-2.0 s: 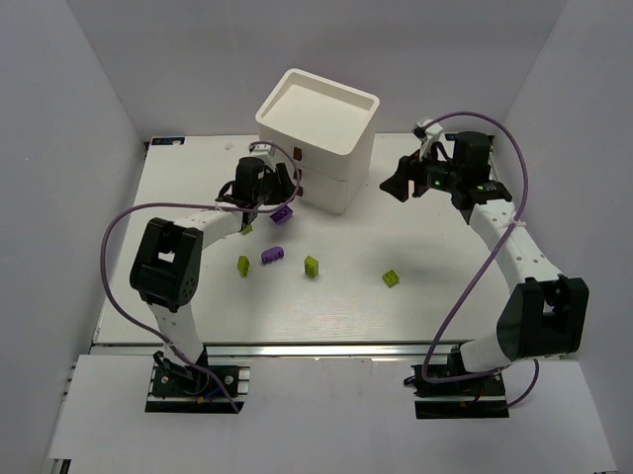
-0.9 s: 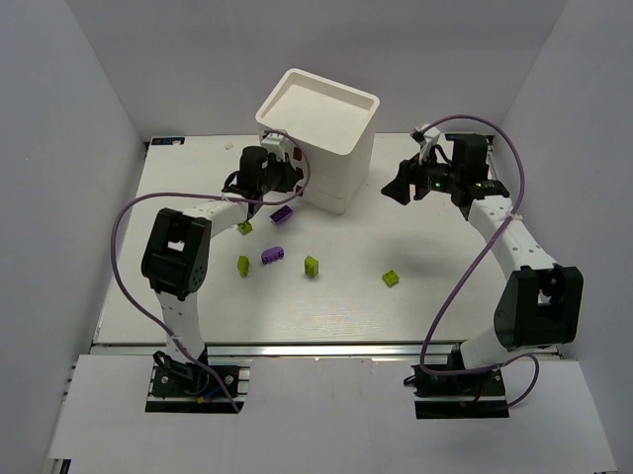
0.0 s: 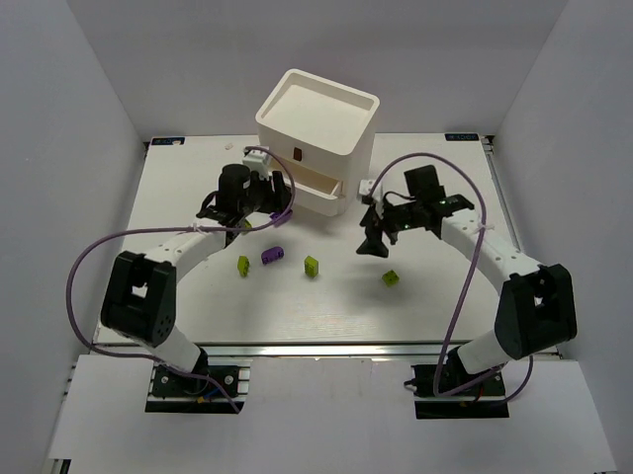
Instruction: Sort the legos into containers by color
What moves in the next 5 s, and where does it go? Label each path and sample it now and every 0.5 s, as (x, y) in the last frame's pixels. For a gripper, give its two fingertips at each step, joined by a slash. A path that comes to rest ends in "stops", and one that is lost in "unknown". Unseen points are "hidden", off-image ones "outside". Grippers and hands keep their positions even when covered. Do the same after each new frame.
lime green lego piece: (243, 266) (243, 266) (243, 266) hidden hidden hidden hidden hidden (285, 157) (304, 170) (299, 167)
long lime green lego brick: (311, 266) (311, 266) (311, 266) hidden (293, 225) stops
robot's left gripper: (276, 193)/(293, 196) (231, 222)/(256, 217) (220, 262)/(245, 252) (226, 271)/(250, 261) (230, 269)/(254, 263) (231, 272)/(255, 266) (243, 260)/(250, 259) (256, 183)/(264, 182) (279, 158)/(285, 154) (278, 156)/(289, 144) (264, 155)/(274, 148)
robot's right gripper: (356, 251)/(359, 225) (318, 271)/(324, 244) (306, 262)/(314, 244) (310, 260)/(310, 260) (295, 195)/(295, 195) (301, 203)/(308, 184) (307, 214)/(313, 194) (346, 227)/(355, 210) (358, 230)/(368, 214) (364, 236)/(379, 216) (381, 259)/(397, 240)

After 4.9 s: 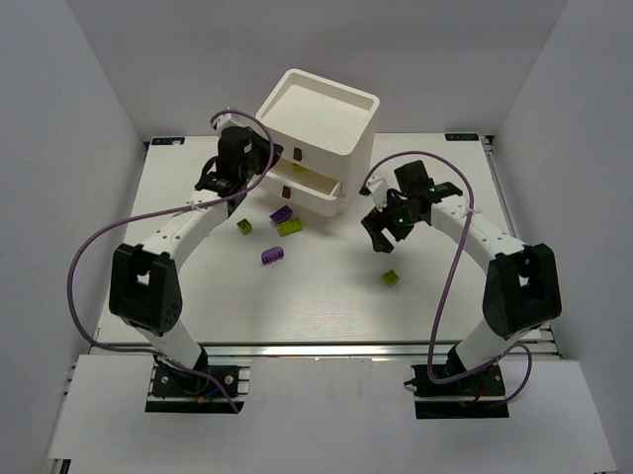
square lime green lego brick: (391, 278) (391, 278) hidden hidden (350, 208) hidden hidden hidden (313, 187) stops
robot's left gripper: (280, 147)/(280, 147) (231, 205)/(246, 194) (222, 230)/(238, 219) (221, 235)/(237, 224) (226, 244)/(243, 234) (226, 240)/(243, 230) (226, 238)/(242, 228) (236, 237)/(242, 234) (239, 222)/(255, 212) (241, 222)/(251, 216) (237, 212)/(256, 202)
robot's right gripper: (376, 249)/(392, 229) (383, 278)/(399, 259) (391, 287)/(400, 276) (384, 280)/(390, 271) (335, 183)/(341, 172) (317, 179)/(325, 171) (316, 182)/(327, 172) (313, 183)/(319, 177) (313, 193)/(326, 172) (322, 193)/(336, 174) (323, 193)/(337, 173)

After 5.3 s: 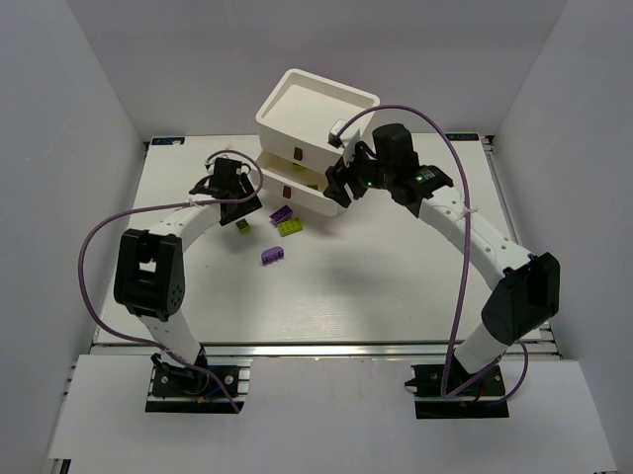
long lime green lego brick: (290, 227) (290, 227) (290, 227) (290, 227) (290, 227) (290, 227) hidden hidden hidden hidden (294, 242)
square lime green lego brick: (243, 226) (246, 228) (250, 214) (262, 173) hidden (306, 178) (308, 179) hidden hidden hidden hidden
robot's left gripper: (235, 217)/(256, 207) (235, 232)/(254, 224) (244, 224)/(253, 220) (265, 181)/(272, 176) (273, 169)/(285, 157) (272, 155)/(272, 155) (222, 218)/(237, 207) (212, 241)/(231, 228) stops
robot's right gripper: (324, 192)/(338, 173) (325, 192)/(339, 173) (328, 195)/(342, 176) (333, 189)/(334, 189) (333, 199)/(338, 192) (328, 240)/(324, 219) (306, 254)/(296, 232) (292, 237)/(286, 217) (296, 237)/(290, 222) (305, 249)/(297, 236) (306, 252)/(295, 232)

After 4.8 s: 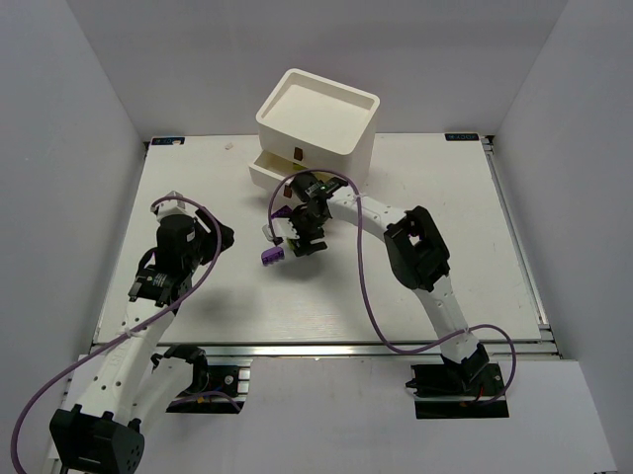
white drawer with brown handle: (296, 183) (296, 183) (296, 183) (296, 183) (294, 184) (293, 185) (296, 182) (300, 175) (306, 166) stops
long lime green lego brick: (294, 242) (293, 240) (286, 202) (281, 179) hidden (308, 187) hidden hidden hidden hidden hidden
robot's left gripper: (210, 242)/(230, 230) (210, 242)/(230, 230) (209, 242)/(231, 229) (212, 238)/(234, 226) (213, 238)/(234, 227) (213, 240)/(234, 228) (213, 241)/(234, 229) (217, 240)/(237, 227) (219, 239)/(239, 227) (229, 232)/(249, 222) (274, 208)/(280, 207)
robot's right gripper: (307, 254)/(296, 233) (304, 248)/(297, 235) (293, 238)/(290, 228) (293, 170)/(298, 159) (304, 183)/(315, 164) (300, 184)/(300, 184) (296, 207)/(296, 207) (303, 193)/(303, 193) (304, 178)/(304, 178) (309, 179)/(309, 179) (316, 198)/(316, 198)

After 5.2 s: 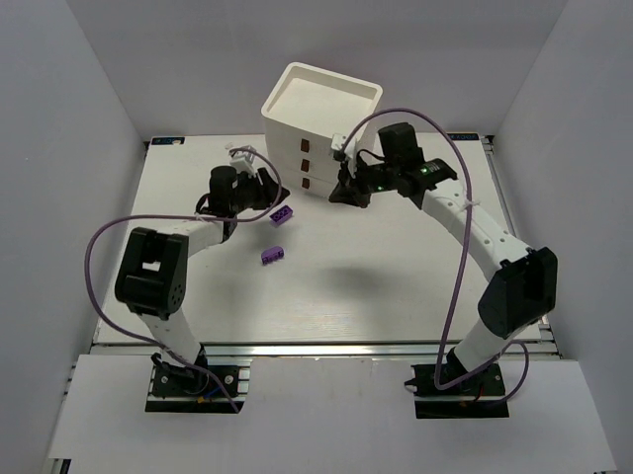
white drawer with brown handle: (310, 183) (310, 183) (310, 183) (309, 183) (304, 195) (298, 200) stops
rectangular purple lego brick: (281, 214) (281, 214) (281, 214) (281, 214) (280, 217) (276, 229) (275, 231) hidden hidden hidden (309, 196)
robot's left gripper: (279, 193)/(290, 192) (299, 190)/(313, 194) (298, 183)/(313, 187) (305, 184)/(305, 184) (291, 205)/(291, 205) (279, 215)/(279, 215) (270, 209)/(284, 212) (269, 235)/(284, 241) (275, 220)/(282, 223) (276, 195)/(284, 199) (288, 182)/(303, 185)
robot's right gripper: (329, 199)/(329, 199) (357, 190)/(359, 186) (367, 185)/(370, 181) (370, 184)/(373, 179) (370, 186)/(372, 182) (368, 192)/(371, 185) (357, 223)/(358, 206) (353, 229)/(353, 211) stops

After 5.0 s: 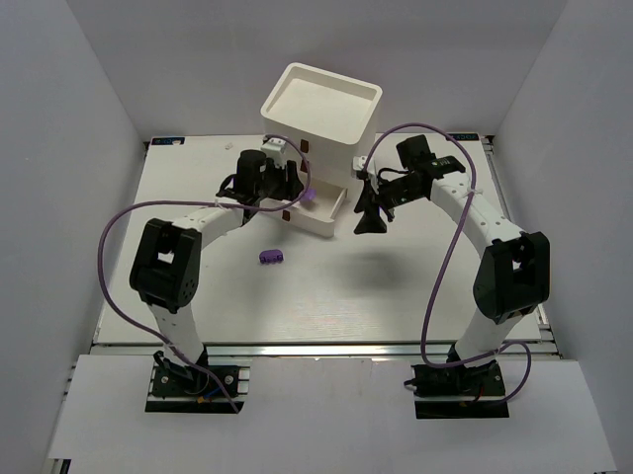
white drawer with brown handle: (298, 200) (298, 200) (298, 200) (298, 200) (298, 200) (298, 200) (298, 200) (298, 200) (302, 197) (311, 190) (313, 189)
rectangular purple lego brick: (308, 196) (324, 196) (324, 196) (324, 196) (325, 198) (326, 196) (326, 196) (326, 196) (330, 191) hidden hidden
rounded purple lego brick: (271, 257) (271, 257) (271, 257) (264, 259) (279, 191) (315, 208) (315, 208) (315, 208) (320, 201) hidden hidden
robot's left gripper: (288, 182)/(303, 186) (257, 173)/(264, 173) (197, 225)/(221, 214) (198, 235)/(223, 224) (217, 236)/(239, 225) (262, 230)/(262, 230) (285, 231)/(285, 231) (292, 225)/(292, 224) (298, 219)/(299, 219) (307, 196)/(308, 195) (303, 198)/(311, 191)
robot's right gripper: (354, 231)/(354, 212) (314, 261)/(307, 232) (273, 261)/(276, 235) (268, 259)/(267, 254) (287, 191)/(289, 185) (304, 194)/(312, 177) (310, 132)/(326, 104) (321, 143)/(334, 122) (322, 140)/(324, 135) (325, 144)/(326, 140) (326, 147)/(327, 142)

